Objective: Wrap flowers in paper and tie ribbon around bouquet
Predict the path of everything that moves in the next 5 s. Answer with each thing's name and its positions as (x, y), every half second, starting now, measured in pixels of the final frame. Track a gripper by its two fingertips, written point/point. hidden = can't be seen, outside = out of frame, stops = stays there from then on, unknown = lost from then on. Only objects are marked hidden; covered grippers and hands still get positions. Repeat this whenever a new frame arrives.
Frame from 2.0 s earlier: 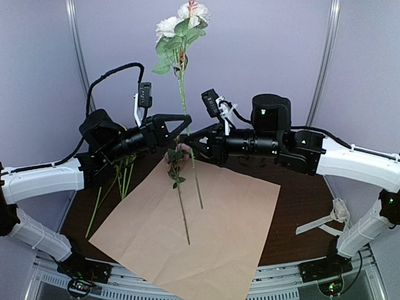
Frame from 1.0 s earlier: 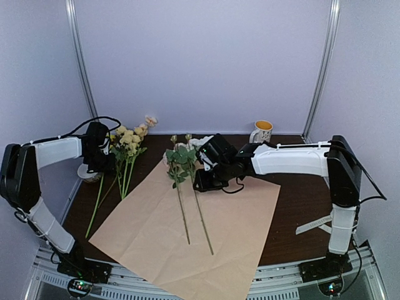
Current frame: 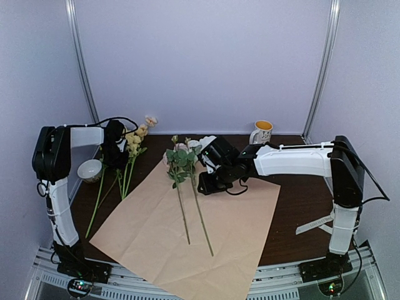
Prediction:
pale yellow rose spray: (119, 163) (118, 159) (128, 119) (168, 96) (189, 107) (190, 146) (190, 177) (189, 180) stops
bright yellow poppy stem: (103, 179) (103, 179) (103, 179) (103, 179) (103, 179) (103, 179) (103, 179) (104, 179) (108, 178) (112, 173) (109, 111)
pale pink peony stem: (119, 167) (119, 167) (119, 167) (119, 167) (119, 167) (119, 167) (119, 167) (119, 167) (123, 168) (129, 169) (129, 169)
blue flower stem: (126, 175) (126, 175) (126, 175) (126, 175) (126, 175) (126, 175) (126, 175) (126, 175) (131, 173) (143, 170) (143, 170)
peach flower stem: (133, 164) (133, 164) (133, 164) (133, 164) (133, 164) (133, 164) (133, 164) (133, 164) (138, 164) (149, 164) (149, 164)
robot's left gripper: (121, 167)/(124, 168) (117, 160)/(118, 160) (118, 134)/(118, 134) (171, 116)/(172, 116) (188, 125)/(189, 126) (129, 133)/(148, 133) (99, 179)/(111, 183) (97, 185)/(108, 188) (110, 190)/(113, 191) (110, 186)/(111, 186) (112, 137)/(112, 137)
robot's right gripper: (199, 190)/(207, 188) (200, 191)/(208, 189) (200, 189)/(208, 187) (181, 147)/(191, 143) (183, 142)/(183, 142) (190, 178)/(191, 178) (194, 193)/(202, 191) (197, 190)/(205, 189) (198, 187)/(206, 185) (200, 188)/(208, 185) (197, 179)/(205, 177)

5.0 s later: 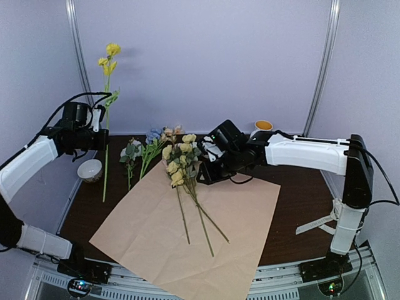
bright yellow poppy stem: (107, 114) (142, 85) (174, 95) (183, 103) (189, 140) (188, 171) (189, 180) stops
pale pink peony stem: (129, 169) (129, 169) (129, 169) (129, 169) (129, 169) (129, 169) (130, 168) (128, 162) (109, 127) (139, 93) (163, 95)
robot's left gripper: (109, 140)/(110, 140) (159, 133)/(159, 134) (182, 147)/(182, 147) (188, 150)/(188, 151) (167, 132)/(179, 140) (125, 157)/(137, 156) (127, 176)/(135, 175) (128, 178)/(129, 178) (102, 133)/(103, 133) (149, 110)/(150, 110) (174, 115)/(175, 115)
robot's right gripper: (197, 180)/(205, 178) (196, 111)/(200, 109) (179, 122)/(184, 117) (179, 123)/(179, 123) (185, 142)/(186, 143) (185, 171)/(188, 171) (193, 172)/(201, 172) (196, 171)/(204, 170) (196, 167)/(203, 166) (168, 149)/(175, 146) (166, 138)/(167, 137)

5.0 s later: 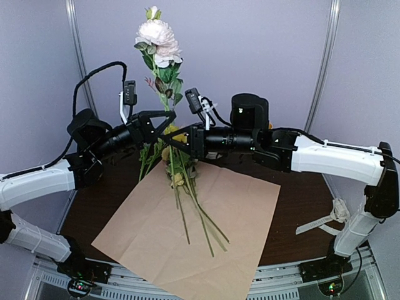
pale pink peony stem: (164, 95) (181, 140) (177, 180) (169, 197) (167, 200) stops
blue flower stem: (142, 170) (142, 170) (142, 170) (142, 170) (142, 169) (138, 169) (130, 170) (121, 133) (112, 95) (122, 79) (136, 82)
robot's left gripper: (175, 115)/(175, 115) (144, 127)/(163, 126) (118, 161)/(138, 160) (130, 168)/(139, 168) (134, 156)/(144, 156) (139, 160)/(149, 160) (135, 160)/(135, 160) (112, 118)/(112, 118) (112, 71)/(113, 71) (131, 56)/(132, 56) (113, 42)/(114, 42)
robot's right gripper: (166, 137)/(166, 137) (184, 162)/(185, 162) (187, 197)/(188, 197) (184, 192)/(191, 191) (188, 188)/(195, 187) (190, 190)/(197, 189) (193, 190)/(200, 189) (193, 187)/(200, 185) (178, 162)/(184, 157) (174, 153)/(179, 148) (174, 152)/(180, 147)

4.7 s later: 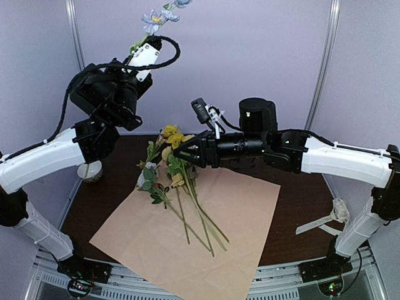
blue flower stem: (125, 72) (145, 90) (160, 104) (186, 132) (195, 161) (194, 177) stops
peach flower stem: (146, 165) (146, 165) (146, 165) (146, 165) (146, 165) (146, 165) (146, 165) (139, 156) (129, 145) (130, 132) (155, 117)
robot's left gripper: (131, 57)/(132, 58) (142, 57)/(143, 57) (168, 82)/(168, 82) (150, 99)/(166, 99) (123, 153)/(126, 153) (132, 186)/(138, 186) (136, 182)/(140, 182) (131, 181)/(134, 182) (130, 181)/(130, 181) (107, 141)/(107, 141) (129, 124)/(129, 124)
robot's right gripper: (174, 153)/(179, 148) (172, 149)/(180, 143) (160, 135)/(166, 133) (186, 140)/(187, 140) (202, 180)/(203, 180) (201, 181)/(204, 180) (198, 183)/(204, 182) (198, 184)/(203, 183) (197, 183)/(203, 181) (198, 177)/(203, 176) (192, 145)/(197, 144)

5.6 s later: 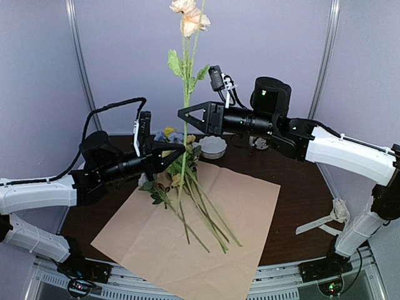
peach flower stem: (186, 97) (178, 132) (169, 167) (170, 180) (174, 187) stops
robot's left gripper: (184, 148)/(184, 148) (159, 143)/(173, 145) (122, 199)/(141, 197) (119, 209)/(141, 207) (124, 202)/(145, 201) (129, 194)/(149, 195) (121, 197)/(140, 199) (136, 187)/(153, 199) (155, 211)/(162, 236) (161, 213)/(166, 239) (172, 222)/(172, 248)
robot's right gripper: (178, 113)/(182, 113) (180, 126)/(181, 126) (173, 178)/(175, 178) (175, 177)/(184, 173) (253, 170)/(267, 169) (263, 190)/(277, 190) (252, 190)/(265, 187) (247, 258)/(244, 235) (262, 282)/(247, 269) (242, 273)/(238, 270) (236, 258)/(236, 258)

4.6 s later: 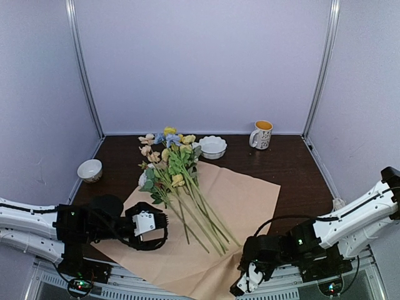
white rose stem: (194, 185) (194, 185) (194, 185) (194, 185) (194, 185) (194, 185) (194, 185) (193, 185) (188, 184) (184, 183) (184, 183)
pale yellow rose spray: (189, 180) (189, 180) (189, 180) (189, 180) (189, 180) (189, 180) (189, 180) (188, 180) (184, 179) (180, 177) (180, 177)
bright yellow poppy stem: (189, 181) (189, 181) (189, 181) (189, 181) (189, 181) (189, 181) (189, 181) (188, 181) (184, 180) (179, 178) (179, 178)
pale pink peony stem: (167, 200) (167, 200) (167, 200) (167, 200) (167, 200) (167, 200) (167, 200) (166, 199) (161, 196) (156, 193) (156, 193)
blue flower stem: (193, 179) (193, 179) (193, 179) (193, 179) (193, 179) (193, 179) (193, 179) (192, 179) (185, 179) (180, 178) (180, 178)
peach flower stem: (175, 189) (175, 189) (175, 189) (175, 189) (175, 189) (175, 189) (175, 189) (174, 188) (169, 186) (166, 183) (166, 183)
pink rose stem: (178, 182) (178, 182) (178, 182) (178, 182) (178, 182) (178, 182) (178, 182) (177, 182) (173, 180) (169, 178) (169, 178)
tan and green wrapping paper: (190, 226) (188, 225) (185, 220) (184, 219) (184, 218) (184, 218) (184, 217) (183, 217) (178, 213) (175, 209) (175, 209)
robot's left gripper: (161, 212)/(166, 238) (175, 224)/(174, 250) (181, 232)/(174, 265) (184, 213)/(189, 242) (195, 229)/(195, 229) (191, 223)/(191, 223) (188, 219)/(188, 219) (185, 219)/(185, 219) (170, 217)/(170, 217) (167, 206)/(167, 206) (168, 210)/(168, 210)
robot's right gripper: (241, 271)/(238, 269) (235, 256)/(235, 256) (226, 240)/(226, 240) (226, 240)/(226, 240) (226, 236)/(226, 233) (249, 191)/(256, 189) (270, 214)/(279, 215) (249, 215)/(258, 213) (226, 224)/(233, 220) (215, 223)/(221, 220) (209, 229)/(215, 224)

